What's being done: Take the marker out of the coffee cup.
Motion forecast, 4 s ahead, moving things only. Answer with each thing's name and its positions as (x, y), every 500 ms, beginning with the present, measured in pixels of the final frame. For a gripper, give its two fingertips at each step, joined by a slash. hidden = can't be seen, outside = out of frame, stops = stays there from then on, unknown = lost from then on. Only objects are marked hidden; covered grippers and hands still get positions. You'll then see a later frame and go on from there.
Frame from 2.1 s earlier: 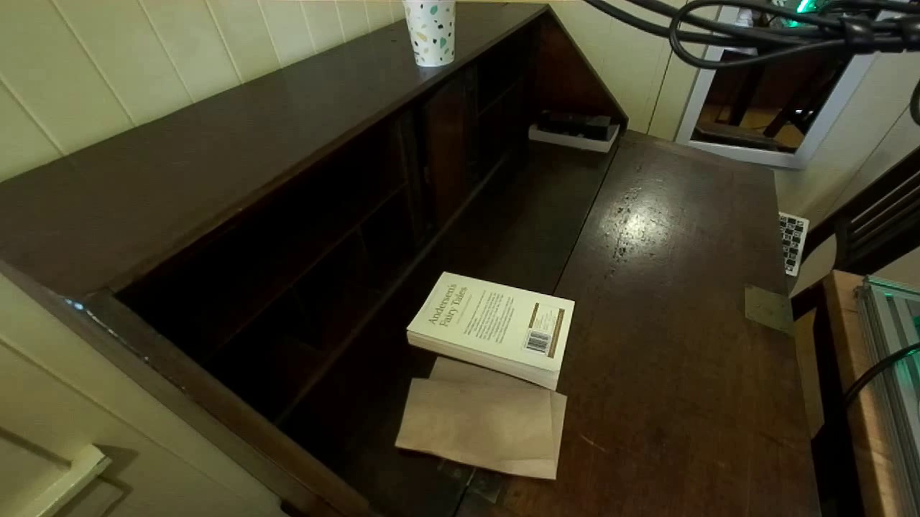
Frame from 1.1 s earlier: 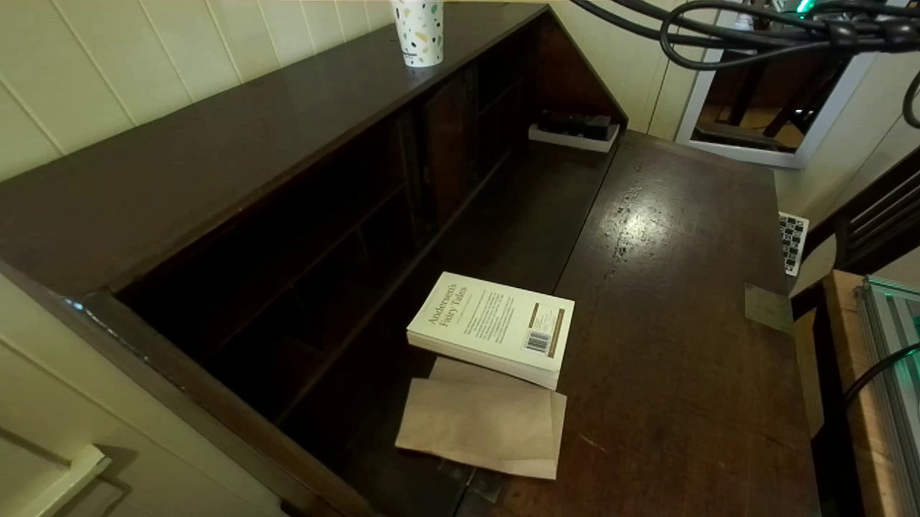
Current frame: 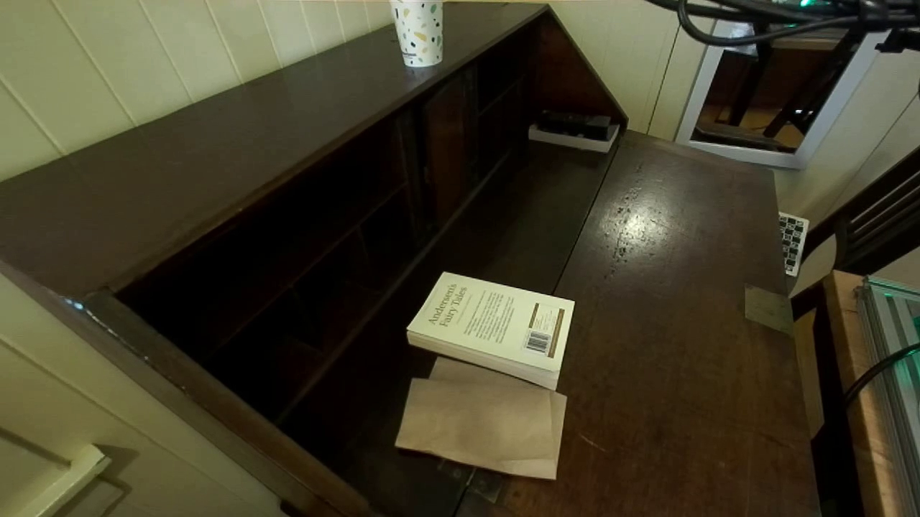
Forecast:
black and gray marker: hidden hidden (321, 1) (316, 36) (311, 76) (316, 102) stops
black robot gripper: outside outside outside outside (326, 73)/(336, 68) (345, 98)/(355, 91) (349, 87)/(383, 65) outside outside

